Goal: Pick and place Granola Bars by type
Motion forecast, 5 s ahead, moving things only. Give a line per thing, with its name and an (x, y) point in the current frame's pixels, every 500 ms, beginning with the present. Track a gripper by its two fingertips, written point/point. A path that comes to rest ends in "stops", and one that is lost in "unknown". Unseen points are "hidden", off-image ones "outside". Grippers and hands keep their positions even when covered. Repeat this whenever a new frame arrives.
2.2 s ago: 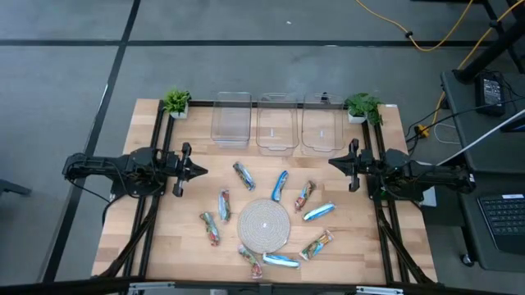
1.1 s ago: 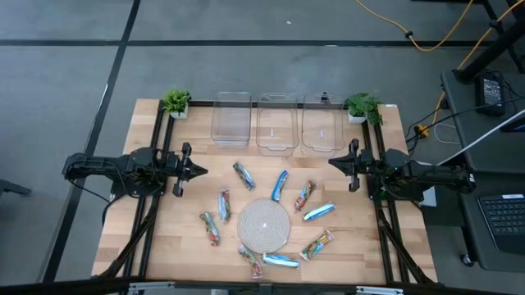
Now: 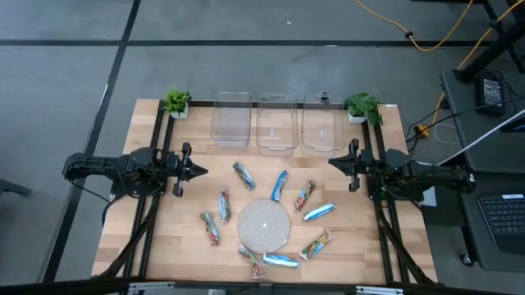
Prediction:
robot's left gripper: (208, 171)/(208, 172) (208, 172)/(208, 172) (208, 171)/(208, 172) (209, 169)/(209, 169) (209, 169)/(209, 169) (208, 162)/(208, 167) (213, 169)/(212, 177) (232, 186)/(230, 194) (245, 177)/(244, 185) (246, 166)/(244, 174) (247, 163)/(243, 175)
robot's right gripper: (329, 161)/(329, 160) (329, 161)/(329, 160) (329, 161)/(329, 160) (329, 161)/(329, 161) (327, 169)/(327, 168) (319, 174)/(318, 165) (301, 188)/(298, 176) (293, 192)/(290, 180) (288, 189)/(285, 176) stops

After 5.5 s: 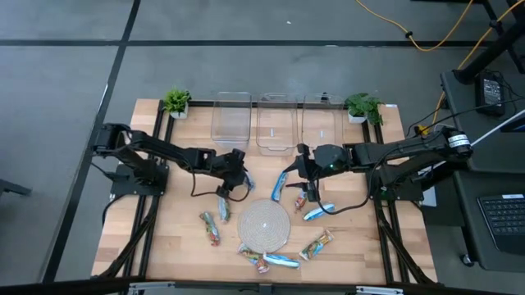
green and blue wrapped granola bar: (244, 175) (244, 176) (244, 176) (251, 173) (253, 154) (248, 134) (243, 113) (238, 93) (235, 103) (232, 113) (231, 118)
robot's left gripper: (249, 172)/(244, 183) (251, 177)/(246, 188) (250, 179)/(247, 185) (257, 179)/(257, 180) (258, 157)/(257, 158) (247, 125)/(247, 126) (238, 96)/(238, 96) (237, 91)/(238, 92) (243, 104)/(244, 105) (242, 114)/(242, 114) (240, 116)/(241, 116)

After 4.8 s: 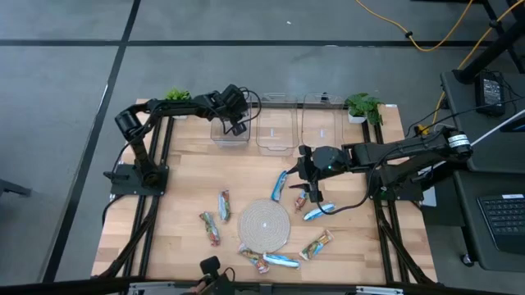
robot's left gripper: (242, 115)/(242, 115) (239, 118)/(240, 119) (239, 122)/(239, 122) (239, 121)/(240, 123) (236, 119)/(237, 122) (240, 113)/(241, 116) (248, 135)/(248, 139) (240, 164)/(240, 167) (229, 189)/(229, 193) (217, 209)/(216, 213) (218, 212)/(214, 223)
robot's right gripper: (290, 187)/(287, 174) (290, 187)/(288, 174) (290, 187)/(288, 174) (290, 187)/(288, 174) (290, 187)/(288, 175) (291, 187)/(289, 175) (291, 187)/(290, 175) (291, 187)/(289, 175) (291, 191)/(290, 178) (293, 198)/(291, 186) (293, 199)/(291, 186)

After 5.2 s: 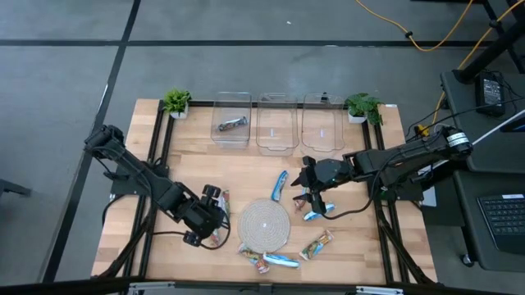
robot's left gripper: (219, 214)/(214, 225) (214, 213)/(210, 223) (207, 213)/(203, 223) (204, 213)/(201, 223) (205, 212)/(202, 222) (208, 212)/(204, 222) (211, 213)/(208, 223) (211, 216)/(207, 226) (210, 218)/(209, 223) (209, 220)/(209, 221) (226, 220)/(226, 220)

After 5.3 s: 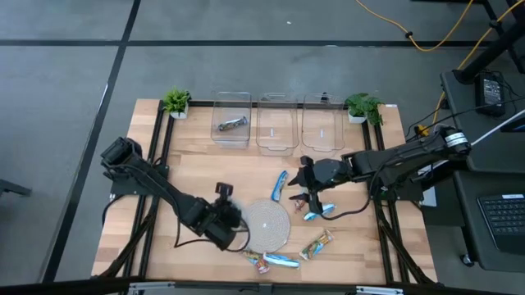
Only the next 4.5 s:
multicolored wrapped granola bar: (234, 213) (242, 199) (251, 184) (256, 175) (256, 172) (256, 171) (256, 170) (261, 170) (272, 152) (280, 127)
robot's left gripper: (236, 205)/(236, 205) (249, 184)/(249, 184) (251, 176)/(251, 176) (250, 167)/(250, 167) (250, 168)/(250, 168) (250, 169)/(250, 169) (248, 167)/(250, 172) (237, 171)/(239, 178) (232, 174)/(234, 180) (232, 174)/(234, 179)
robot's right gripper: (289, 198)/(288, 186) (274, 203)/(271, 190) (268, 206)/(263, 183) (262, 192)/(262, 169) (261, 185)/(263, 166) (262, 178)/(262, 172) (262, 177)/(263, 174) (268, 177)/(268, 174) (278, 159)/(279, 156) (285, 135)/(286, 132)

